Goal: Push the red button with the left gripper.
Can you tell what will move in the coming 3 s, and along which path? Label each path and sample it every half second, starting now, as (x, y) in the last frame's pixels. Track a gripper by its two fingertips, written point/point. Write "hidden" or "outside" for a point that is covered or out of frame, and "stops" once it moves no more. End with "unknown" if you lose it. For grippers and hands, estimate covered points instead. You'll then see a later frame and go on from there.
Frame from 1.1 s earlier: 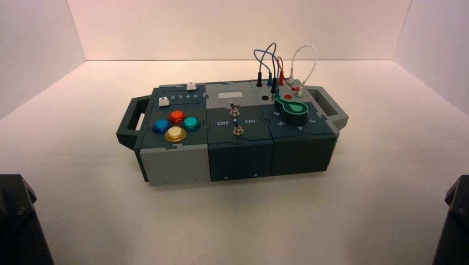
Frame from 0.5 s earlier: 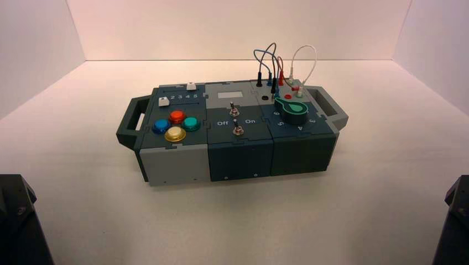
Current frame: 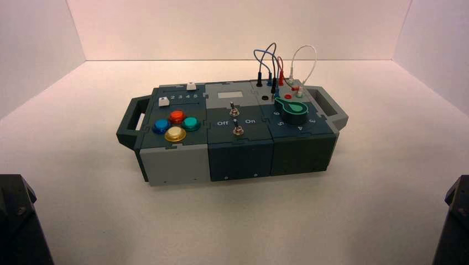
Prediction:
robot's left gripper: outside outside outside (158, 36)/(158, 36) (179, 75)/(179, 75) (180, 99)/(180, 99) (182, 114)/(183, 114)

